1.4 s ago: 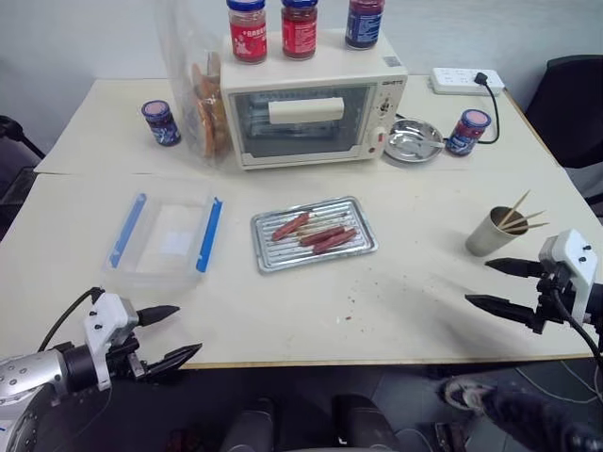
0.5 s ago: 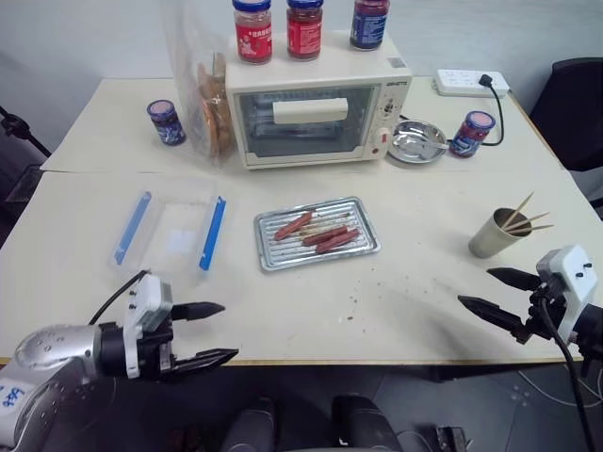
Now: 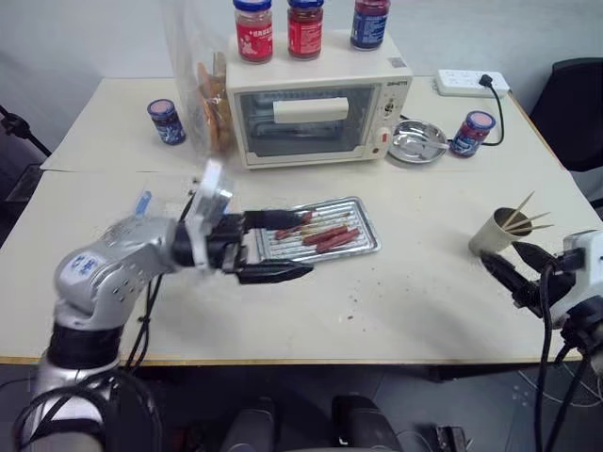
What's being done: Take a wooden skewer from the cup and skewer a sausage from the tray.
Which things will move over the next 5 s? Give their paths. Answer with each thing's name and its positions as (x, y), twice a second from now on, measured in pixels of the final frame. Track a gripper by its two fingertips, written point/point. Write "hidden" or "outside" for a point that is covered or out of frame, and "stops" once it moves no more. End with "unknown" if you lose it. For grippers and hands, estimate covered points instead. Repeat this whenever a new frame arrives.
wooden skewer: (518, 233) (517, 230) (515, 228) (514, 227) (514, 227) (514, 225) (515, 223) (435, 202) (355, 180) (347, 176) (347, 168)
left gripper: (305, 219)/(314, 267) (328, 213)/(336, 261) (350, 207)/(358, 255) (364, 200)/(373, 249) (371, 194)/(380, 244) (370, 193)/(379, 243) (369, 191)/(379, 242) (343, 184)/(358, 229) (317, 176)/(337, 217) (328, 167)/(344, 196) (337, 160)/(348, 178)
right gripper: (512, 242)/(481, 252) (519, 233)/(495, 239) (526, 225)/(510, 226) (535, 216)/(529, 219) (534, 212)/(529, 219) (531, 210)/(524, 231) (531, 209)/(524, 230) (461, 181)/(458, 197) (390, 153)/(393, 164) (380, 150)/(383, 160) (380, 142)/(384, 152)

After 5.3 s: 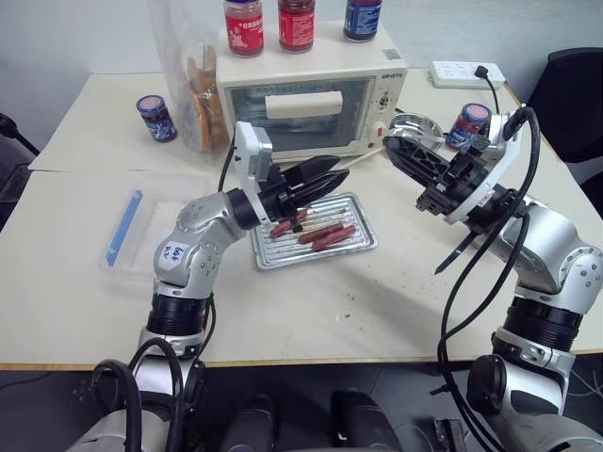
wooden skewer: (350, 164) (331, 166) (301, 181) (240, 235) (239, 237) (239, 232) (238, 228) (238, 226) (243, 236) (256, 245) (270, 243)
red sausage: (334, 237) (332, 237) (331, 237) (330, 238) (328, 238) (327, 240) (327, 241) (327, 240) (343, 235) (354, 236) (348, 242)
left gripper: (341, 158)/(350, 170) (321, 164)/(325, 173) (290, 182)/(292, 187) (232, 234)/(234, 239) (231, 237)/(233, 242) (231, 231)/(233, 237) (230, 228)/(231, 233) (230, 226)/(231, 231) (234, 234)/(235, 240) (247, 242)/(248, 248) (261, 238)/(262, 244)
right gripper: (383, 138)/(386, 149) (385, 142)/(395, 157) (380, 156)/(390, 177) (344, 208)/(340, 231) (326, 222)/(328, 244) (323, 228)/(323, 250) (320, 231)/(320, 250) (322, 233)/(322, 248) (337, 227)/(335, 242) (346, 226)/(343, 241) (340, 232)/(337, 250)

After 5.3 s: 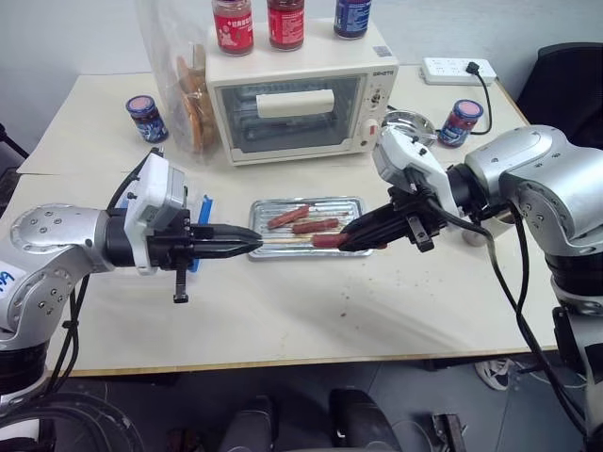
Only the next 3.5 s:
wooden skewer: (271, 242) (269, 240) (273, 241) (285, 238) (270, 233) (216, 228) (161, 224) (158, 241)
red sausage: (350, 241) (355, 238) (347, 242) (341, 240) (313, 231) (248, 220) (183, 209) (175, 219)
left gripper: (262, 237)/(263, 244) (258, 235)/(259, 242) (263, 237)/(264, 244) (274, 234)/(275, 240) (260, 230)/(262, 235) (207, 229)/(210, 233) (154, 229)/(158, 231) (122, 228)/(139, 229)
right gripper: (341, 232)/(338, 249) (347, 229)/(344, 245) (339, 233)/(335, 249) (334, 229)/(329, 247) (329, 217)/(323, 238) (321, 200)/(314, 229) (312, 182)/(305, 219) (309, 174)/(301, 216)

